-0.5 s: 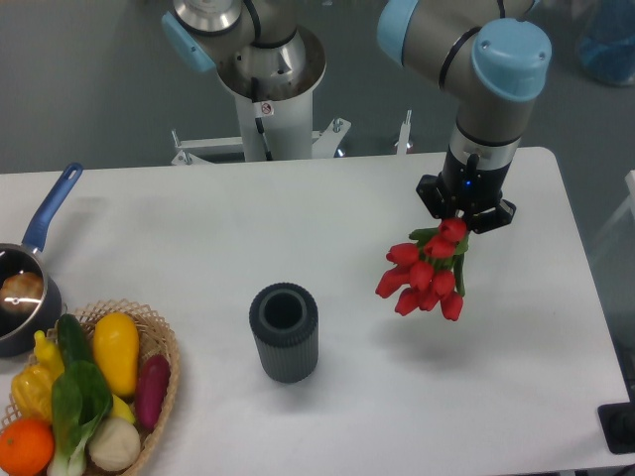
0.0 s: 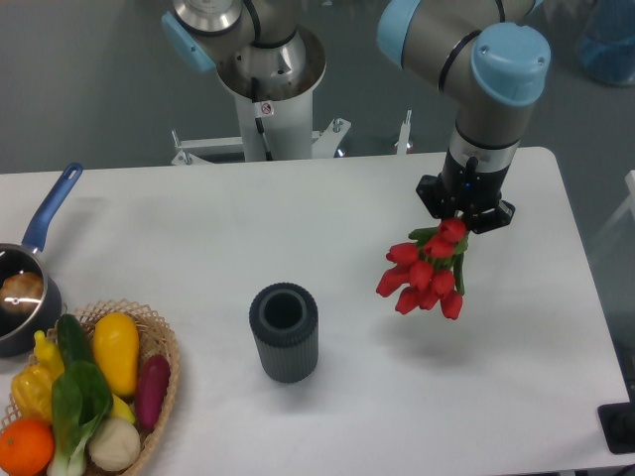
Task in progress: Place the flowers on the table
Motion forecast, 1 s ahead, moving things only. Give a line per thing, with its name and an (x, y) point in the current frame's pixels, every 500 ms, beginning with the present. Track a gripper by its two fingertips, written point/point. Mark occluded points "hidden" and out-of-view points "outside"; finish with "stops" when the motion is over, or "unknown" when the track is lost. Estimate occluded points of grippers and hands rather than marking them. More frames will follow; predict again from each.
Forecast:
red tulip bouquet: (428, 267) (417, 279) (406, 303)
black robot gripper: (455, 228)/(465, 231) (439, 237)/(451, 242) (408, 248)/(429, 258)

